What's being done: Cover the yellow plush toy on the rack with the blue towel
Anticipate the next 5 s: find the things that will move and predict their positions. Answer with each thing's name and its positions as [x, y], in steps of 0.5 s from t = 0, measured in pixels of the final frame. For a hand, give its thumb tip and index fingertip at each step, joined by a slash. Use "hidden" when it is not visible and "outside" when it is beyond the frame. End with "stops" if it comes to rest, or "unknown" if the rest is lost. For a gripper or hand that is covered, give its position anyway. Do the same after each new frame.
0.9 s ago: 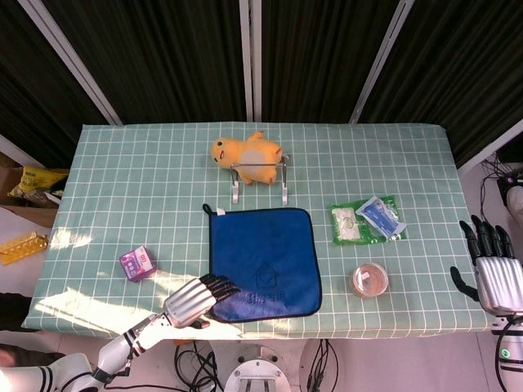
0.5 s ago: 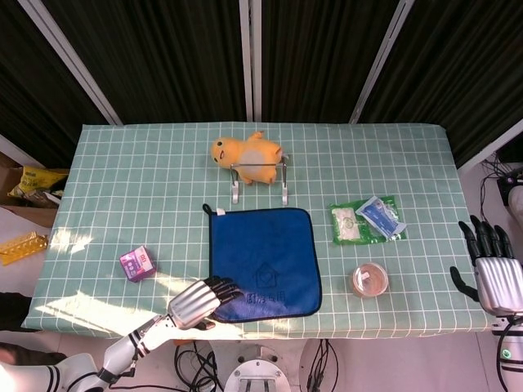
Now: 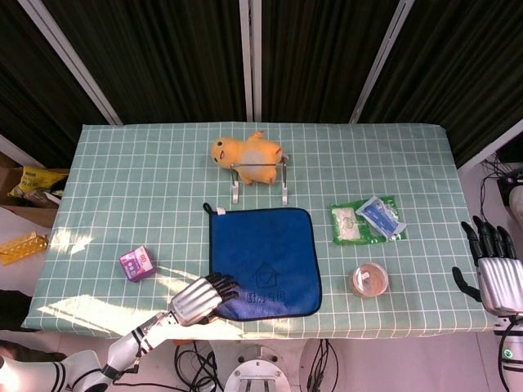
blue towel: [264, 264] [264, 264] [264, 264] [264, 262] [266, 259] [270, 252] [271, 247] [271, 246] [271, 245] [270, 243] [270, 234]
left robot hand: [216, 317]/[239, 295] [218, 313]/[233, 298] [222, 311]/[232, 301] [227, 306]/[235, 299] [236, 294]/[243, 288] [249, 272]/[255, 265] [257, 260]/[261, 252] [258, 257]/[262, 249] [258, 256]/[262, 247] [248, 256]/[253, 247] [231, 252]/[239, 243]
right robot hand: [455, 268]/[463, 222] [454, 268]/[462, 222] [454, 268]/[461, 223] [442, 271]/[447, 226] [403, 277]/[399, 234] [360, 297]/[349, 255] [330, 311]/[316, 269] [315, 313]/[303, 275] [311, 307]/[304, 285] [318, 296]/[316, 282] [324, 258]/[324, 245]

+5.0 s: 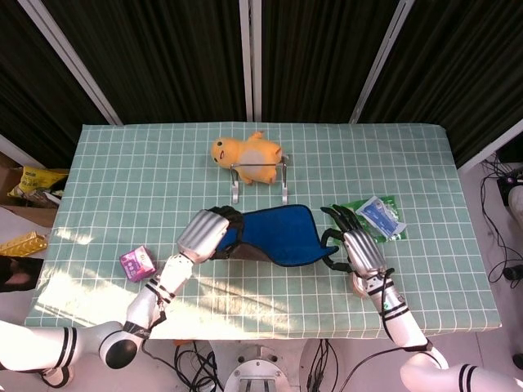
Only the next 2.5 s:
blue towel: [270, 234] [266, 222] [262, 201] [258, 171] [253, 163] [253, 170]
left robot hand: [231, 252]/[239, 243] [234, 224]/[242, 212] [232, 183]/[240, 171] [220, 132]/[228, 119] [210, 104]/[215, 85] [212, 93]/[211, 69]
right robot hand: [324, 258]/[324, 245] [311, 223]/[309, 210] [301, 185]/[298, 171] [291, 149]/[291, 132] [276, 137]/[281, 105] [266, 138]/[274, 91]

